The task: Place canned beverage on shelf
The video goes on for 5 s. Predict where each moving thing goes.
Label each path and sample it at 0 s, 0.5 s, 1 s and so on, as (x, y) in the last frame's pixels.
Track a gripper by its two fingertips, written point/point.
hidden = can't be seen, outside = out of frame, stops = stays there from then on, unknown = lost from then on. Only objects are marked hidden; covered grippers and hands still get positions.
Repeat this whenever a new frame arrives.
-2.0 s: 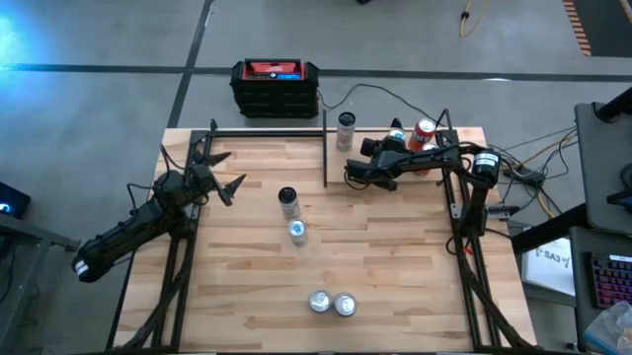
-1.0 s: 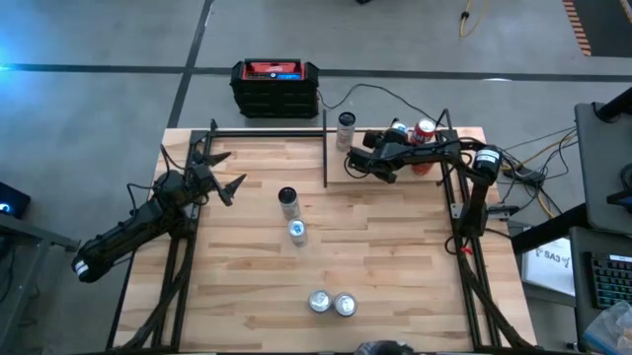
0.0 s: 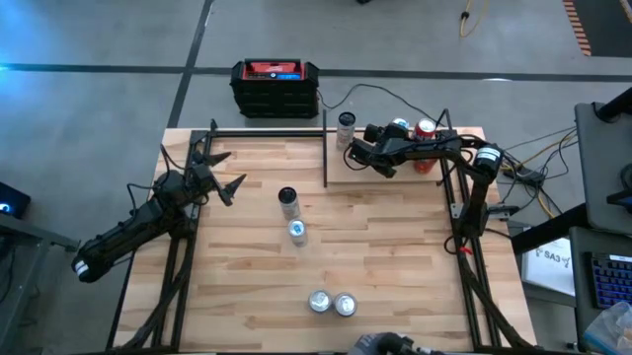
robot's right gripper: (392, 125)/(405, 130) (390, 124)/(407, 129) (384, 134)/(405, 137) (385, 180)/(405, 186) (371, 221)/(393, 223) (371, 265)/(392, 258) (358, 303)/(376, 288) (348, 320)/(362, 299) (345, 321)/(358, 297) (343, 321)/(359, 295) (342, 320)/(355, 293)

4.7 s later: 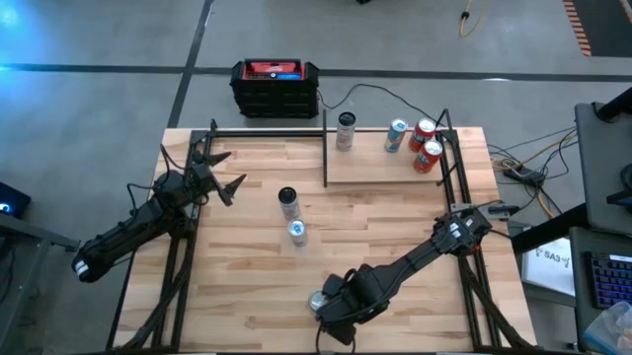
robot's right gripper: (343, 321)/(357, 294) (340, 318)/(353, 292) (337, 313)/(351, 290) (343, 308)/(354, 290) (337, 286)/(350, 269) (331, 250)/(347, 238) (324, 212)/(344, 208) (328, 208)/(347, 214) (325, 207)/(339, 223) (332, 211)/(335, 231) (334, 209)/(334, 228)

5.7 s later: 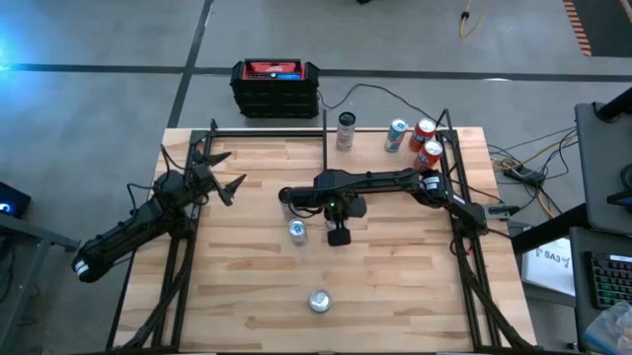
silver Diet Coke can: (334, 220) (336, 223) (337, 223) (337, 223) hidden hidden hidden (338, 222) (336, 220) (340, 216) (350, 211)
robot's right gripper: (337, 215)/(340, 236) (335, 203)/(350, 221) (325, 202)/(349, 207) (323, 214)/(347, 211) (326, 216)/(350, 211) (329, 215)/(353, 211) (328, 219)/(352, 214) (326, 218)/(349, 211) (326, 217)/(344, 210) (325, 215)/(343, 208) (344, 208)/(363, 206)

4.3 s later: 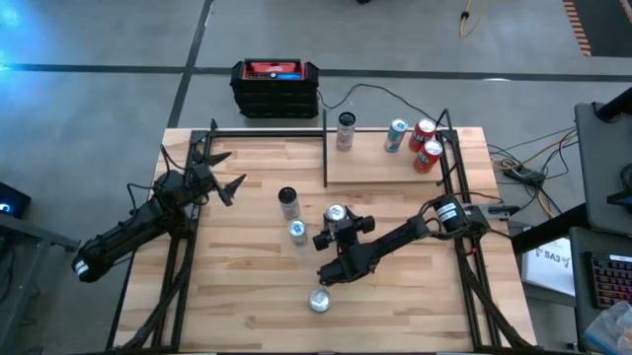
silver Diet Coke can: (336, 218) (346, 213) (356, 208) (367, 194) (374, 170) (369, 157) (371, 152) (372, 146) (370, 140) stops
robot's right gripper: (326, 214)/(344, 208) (333, 212)/(352, 208) (350, 204)/(370, 203) (355, 187)/(375, 187) (367, 155)/(387, 158) (361, 143)/(380, 146) (364, 140)/(383, 143) (366, 133)/(384, 138) (365, 129)/(383, 133) stops

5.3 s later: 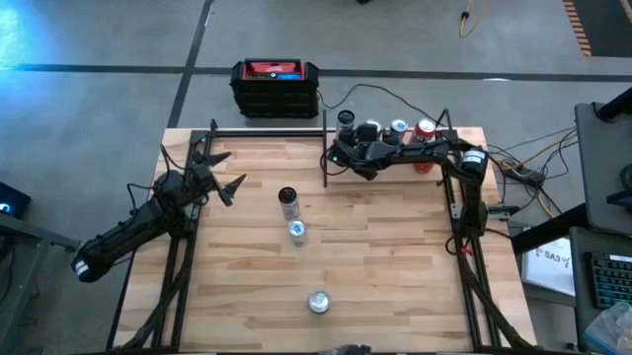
robot's right gripper: (361, 125)/(383, 129) (357, 131)/(379, 132) (360, 133)/(382, 134) (355, 138)/(378, 138) (347, 155)/(369, 152) (347, 164)/(369, 159) (365, 176)/(387, 172) (364, 173)/(384, 179) (358, 204)/(378, 216) (351, 243)/(374, 250) (333, 275)/(358, 277)

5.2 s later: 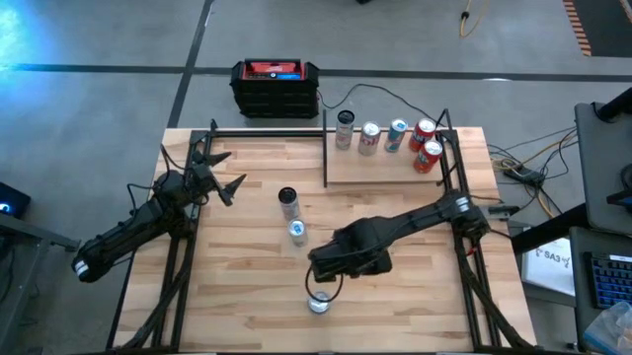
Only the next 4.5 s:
slim silver can with blue tab: (297, 233) (297, 233) (297, 233) (297, 233) (297, 233) (297, 233) (297, 233) (306, 235) (327, 227) (337, 227)
robot's right gripper: (333, 276)/(358, 272) (323, 264)/(346, 256) (298, 237)/(321, 230) (288, 229)/(309, 222) (286, 227)/(306, 220) (286, 231)/(307, 224) (288, 230)/(306, 224) (298, 229)/(312, 226) (322, 221)/(336, 218) (326, 223)/(341, 221)

